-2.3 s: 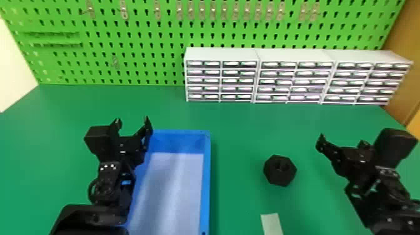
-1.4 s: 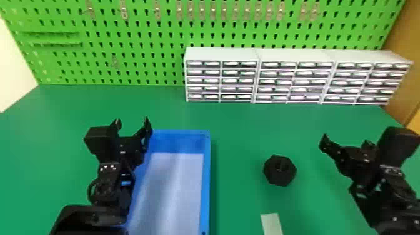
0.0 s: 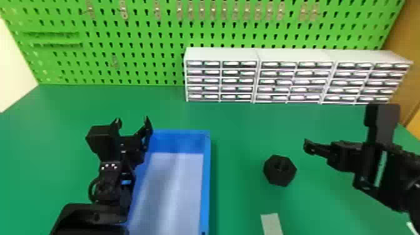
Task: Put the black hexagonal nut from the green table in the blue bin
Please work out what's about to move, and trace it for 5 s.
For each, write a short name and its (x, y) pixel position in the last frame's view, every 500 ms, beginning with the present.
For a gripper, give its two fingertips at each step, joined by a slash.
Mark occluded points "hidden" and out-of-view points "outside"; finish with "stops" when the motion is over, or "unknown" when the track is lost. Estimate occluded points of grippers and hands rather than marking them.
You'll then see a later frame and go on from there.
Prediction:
robot's right gripper: (305, 142)/(337, 143) (296, 157)/(326, 156) (289, 163)/(318, 162) (287, 165)/(317, 163) (287, 165)/(316, 164) (288, 167)/(317, 166) (287, 169)/(316, 168) (285, 169)/(314, 168) (284, 166)/(312, 165) (282, 162)/(310, 162) (281, 161)/(308, 160)

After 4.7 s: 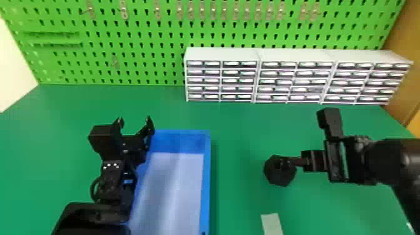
black hexagonal nut: (280, 171) (280, 171) (280, 171) (280, 171) (280, 171) (280, 173) (284, 174) (286, 169) (286, 154) (287, 139) (271, 130)
robot's right gripper: (281, 162)/(308, 162) (283, 160)/(309, 159) (287, 157)/(313, 154) (286, 161)/(310, 157) (281, 165)/(305, 160) (278, 172)/(301, 168) (282, 175)/(291, 173) (286, 175)/(294, 174) (292, 160)/(298, 160) (289, 139)/(294, 139) (280, 121)/(285, 121)

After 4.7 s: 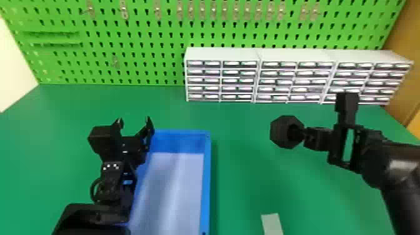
black hexagonal nut: (287, 132) (258, 128) (229, 125) (199, 139) (175, 154) (165, 172) (168, 158) stops
robot's right gripper: (285, 129)/(290, 129) (268, 118)/(273, 117) (226, 121)/(231, 121) (193, 135)/(198, 133) (173, 150)/(179, 148) (171, 159)/(191, 150) (183, 154)/(206, 145) (231, 130)/(254, 126) (274, 114)/(303, 115) (295, 117)/(329, 120) (292, 130)/(330, 132)

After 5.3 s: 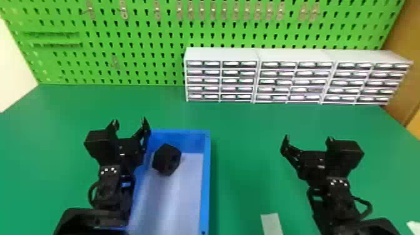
robot's left gripper: (118, 120)/(143, 118) (120, 124)/(145, 122) (120, 124)/(145, 122) (123, 126)/(148, 123) (128, 127)/(152, 125) (130, 126)/(153, 125) (131, 125)/(154, 123) (131, 123)/(155, 121) stops
robot's right gripper: (288, 135)/(327, 137) (289, 136)/(328, 137) (291, 133)/(330, 135) (292, 132)/(331, 134) (294, 132)/(333, 134) (294, 131)/(333, 133) (292, 131)/(331, 132) (293, 129)/(331, 131) (295, 129)/(334, 132) stops

